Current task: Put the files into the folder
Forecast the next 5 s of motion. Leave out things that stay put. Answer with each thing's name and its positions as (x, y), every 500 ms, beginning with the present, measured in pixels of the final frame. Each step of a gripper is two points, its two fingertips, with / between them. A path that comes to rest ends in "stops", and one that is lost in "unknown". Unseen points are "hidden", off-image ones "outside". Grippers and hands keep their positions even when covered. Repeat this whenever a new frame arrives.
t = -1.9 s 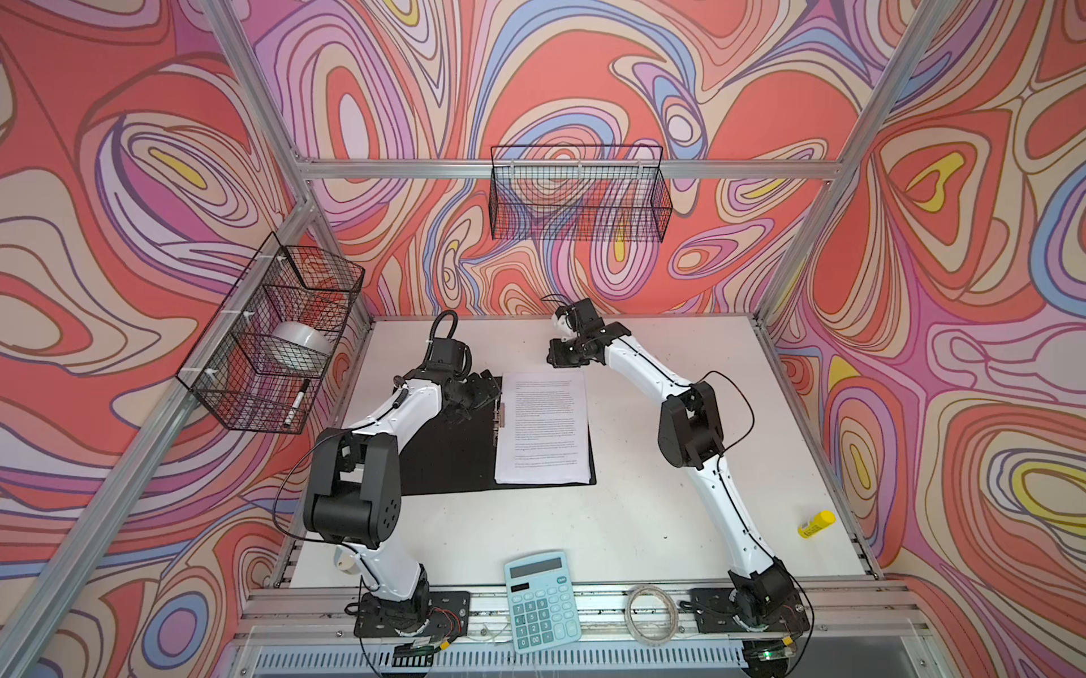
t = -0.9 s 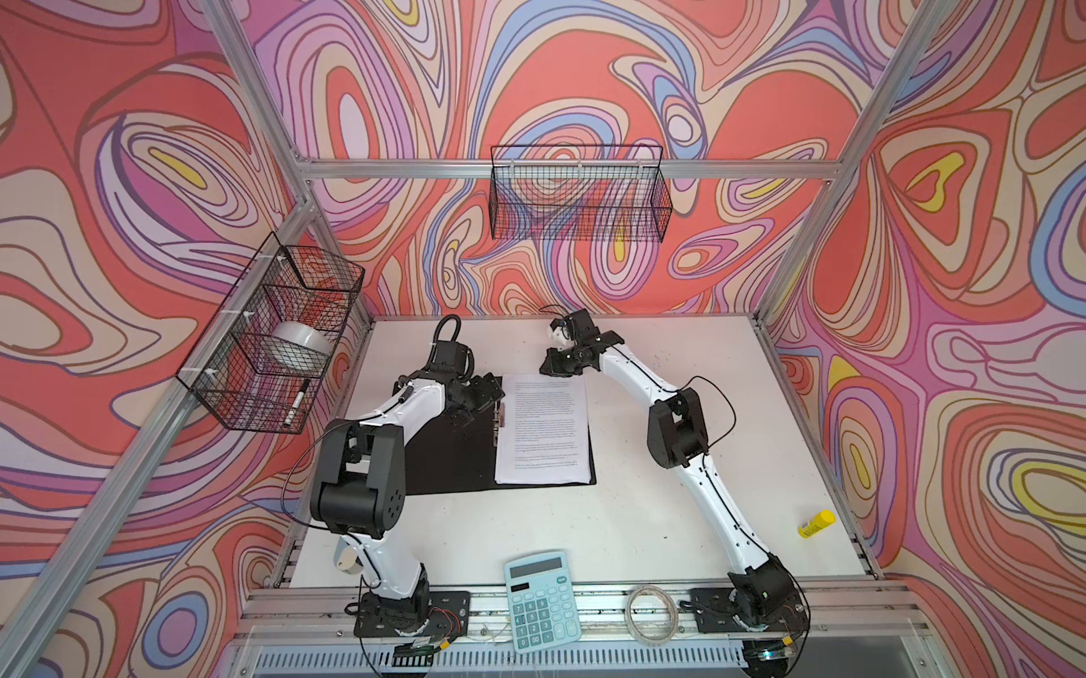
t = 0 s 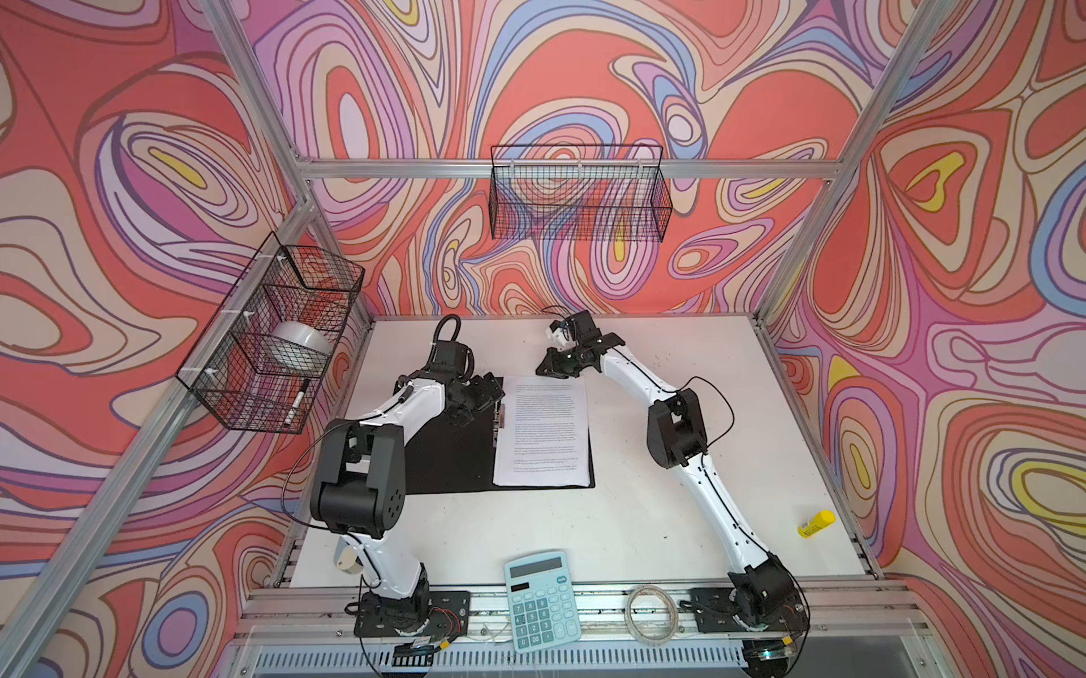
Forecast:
robot's right gripper: (538, 371)/(540, 372) (537, 372)/(539, 373) (536, 375)/(538, 375) (548, 346)/(553, 347) (590, 368)/(597, 371) (590, 390)/(596, 393) (583, 385)/(588, 388) stops

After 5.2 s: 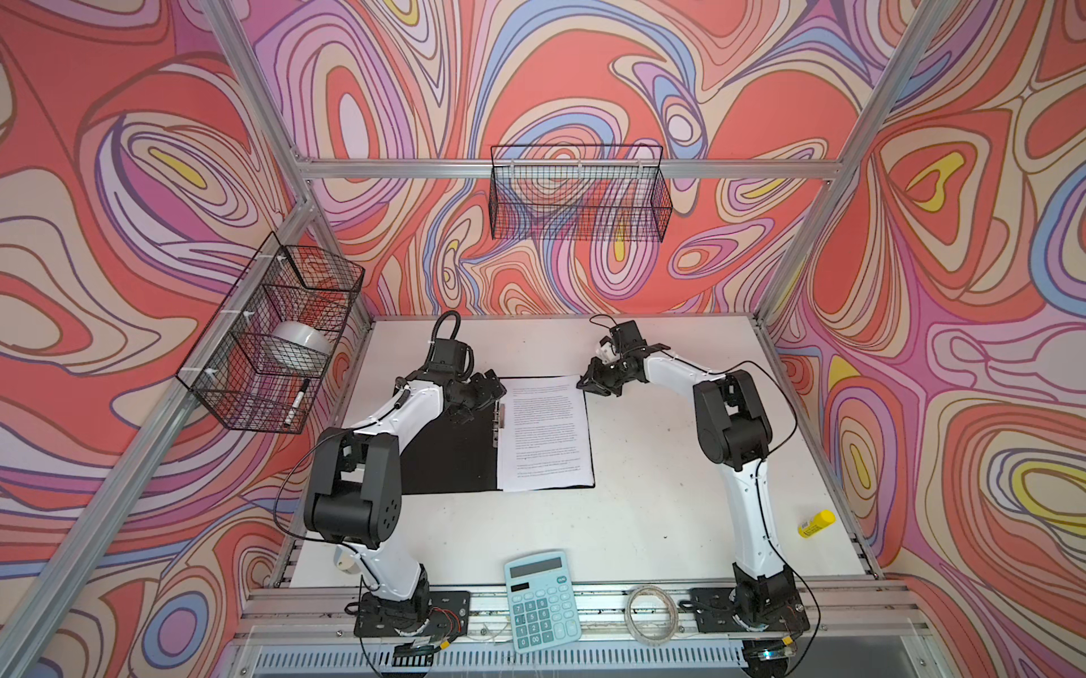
robot's left gripper: (472, 413)/(504, 391) (469, 407)/(502, 386) (474, 397)/(507, 377) (492, 397)/(523, 380) (496, 403)/(526, 386) (500, 401)/(529, 382) (506, 399)/(532, 379) (511, 399)/(535, 379) (470, 413)/(496, 387) (486, 428)/(510, 401) (495, 436)/(521, 409)
robot's right gripper: (578, 385)/(583, 387) (586, 382)/(592, 385) (602, 421)/(606, 424) (603, 429)/(607, 431) (602, 428)/(606, 430) (602, 428)/(605, 430) (600, 425)/(604, 427) (599, 425)/(603, 427) (604, 418)/(607, 420) stops

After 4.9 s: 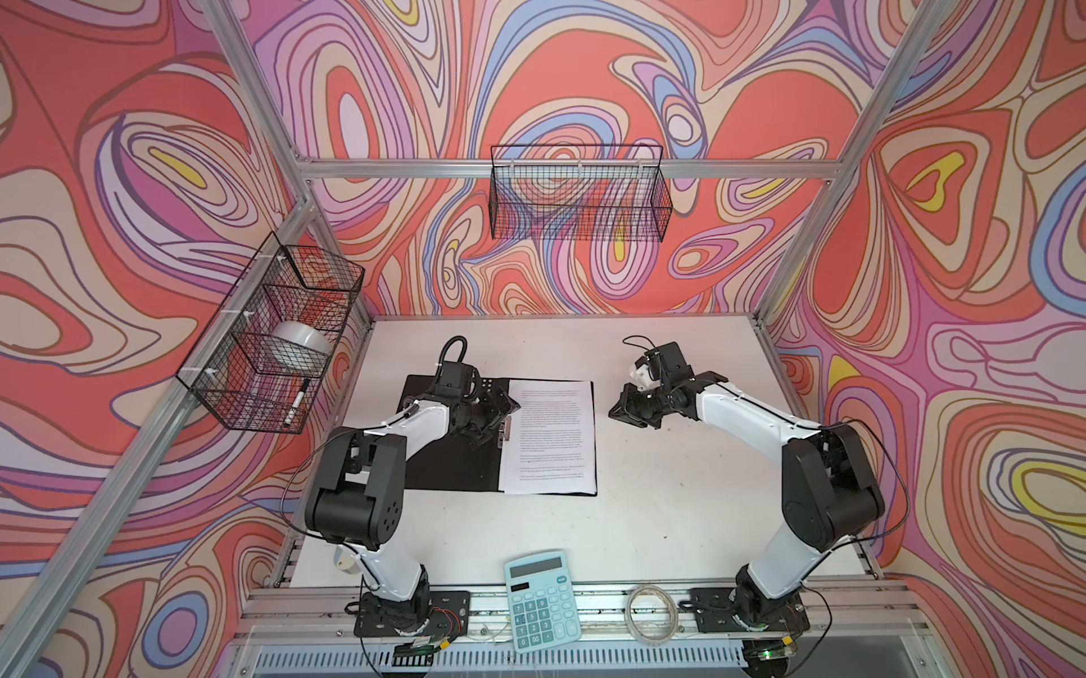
black clip folder: (495, 434) (506, 432) (538, 427) stops
white printed sheets: (548, 437) (558, 432) (596, 422) stops
robot's left gripper: (492, 435)/(518, 408) (508, 431)/(536, 406) (548, 426)/(576, 404) (515, 418)/(549, 402) (464, 383)/(503, 376) (468, 407)/(506, 406) (469, 414)/(506, 416) stops
robot's right gripper: (610, 414)/(614, 416) (616, 409)/(620, 411) (625, 406)/(629, 408) (632, 387)/(637, 389) (575, 390)/(580, 389) (555, 401)/(559, 400) (550, 404)/(554, 403) stops

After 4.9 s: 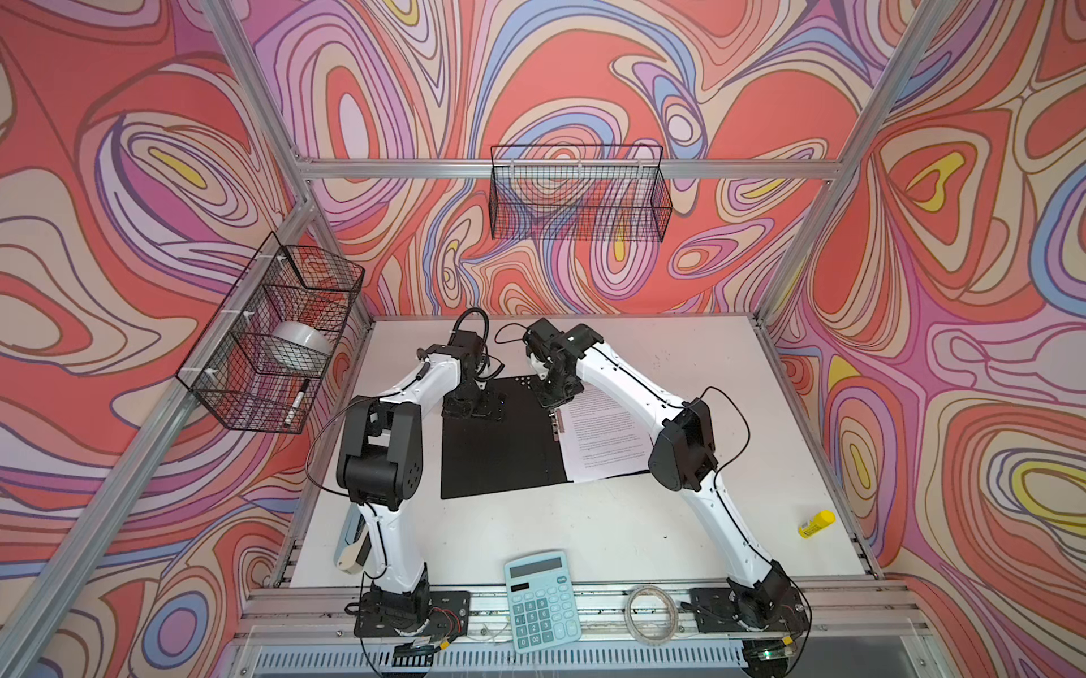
robot's right gripper: (548, 405)/(551, 404) (550, 409)/(553, 408) (551, 414)/(554, 412) (552, 416)/(555, 414) (554, 420)/(557, 419) (556, 425)/(558, 424) (557, 429)/(559, 428) stops

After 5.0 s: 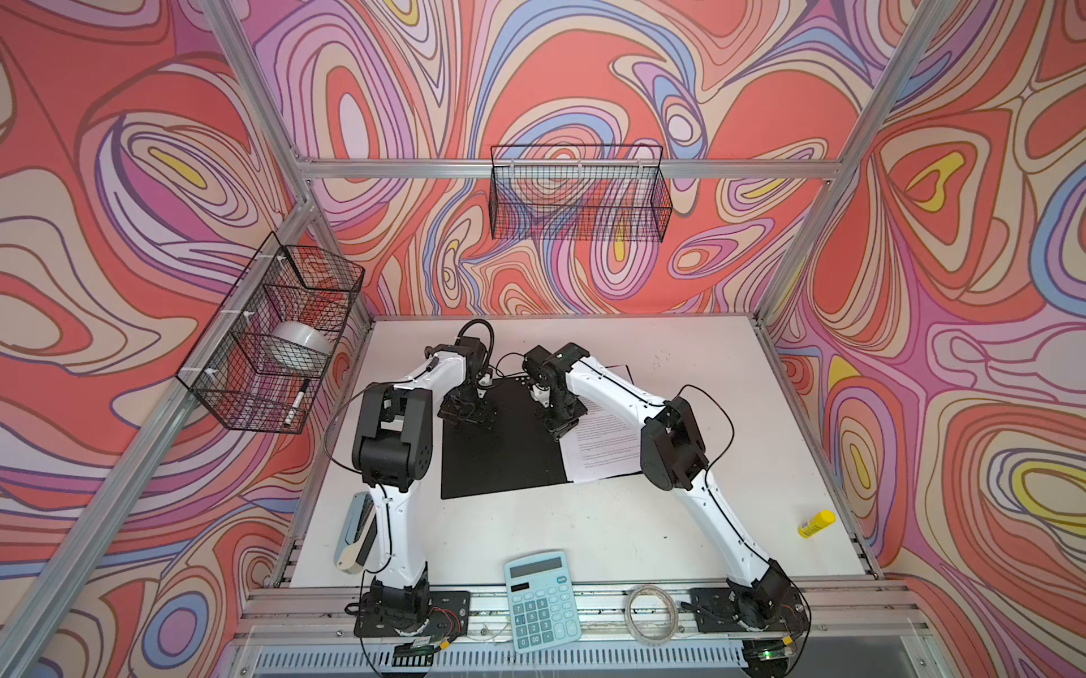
robot's left gripper: (457, 423)/(490, 432) (457, 423)/(490, 432) (458, 422)/(491, 431) (457, 419)/(490, 428) (457, 407)/(490, 418) (444, 403)/(482, 410) (435, 424)/(475, 422) (436, 434)/(475, 430) (435, 434)/(474, 430) (425, 440)/(464, 431) (430, 442)/(468, 432)
robot's right gripper: (560, 436)/(561, 435) (560, 438)/(561, 437) (560, 438)/(562, 437) (561, 435)/(563, 434) (562, 413)/(568, 409) (614, 373)/(625, 373) (654, 395)/(665, 400) (655, 392)/(665, 398) (651, 393)/(662, 399) (644, 400)/(654, 405) (638, 408)/(648, 413)

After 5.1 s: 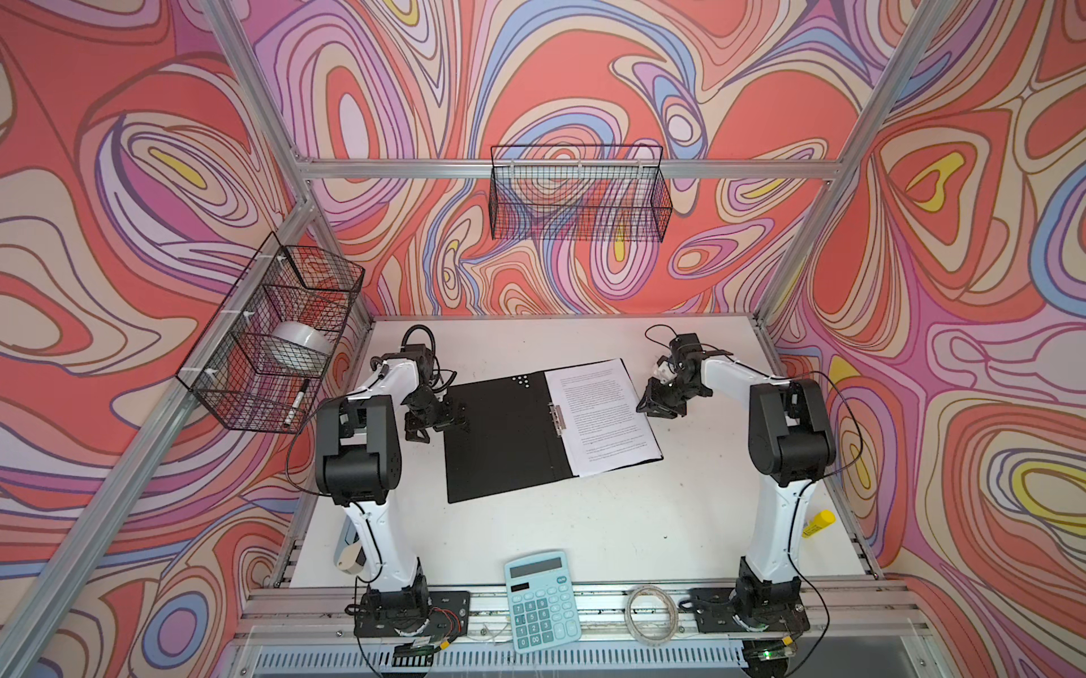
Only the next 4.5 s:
robot's left gripper: (430, 441)/(468, 431) (430, 439)/(468, 430) (428, 438)/(466, 430) (430, 436)/(468, 428) (435, 430)/(471, 422) (441, 425)/(476, 416) (443, 424)/(477, 415) (447, 423)/(480, 413) stops
robot's right gripper: (637, 410)/(647, 415) (632, 422)/(642, 426) (636, 437)/(647, 441) (640, 420)/(652, 425) stops

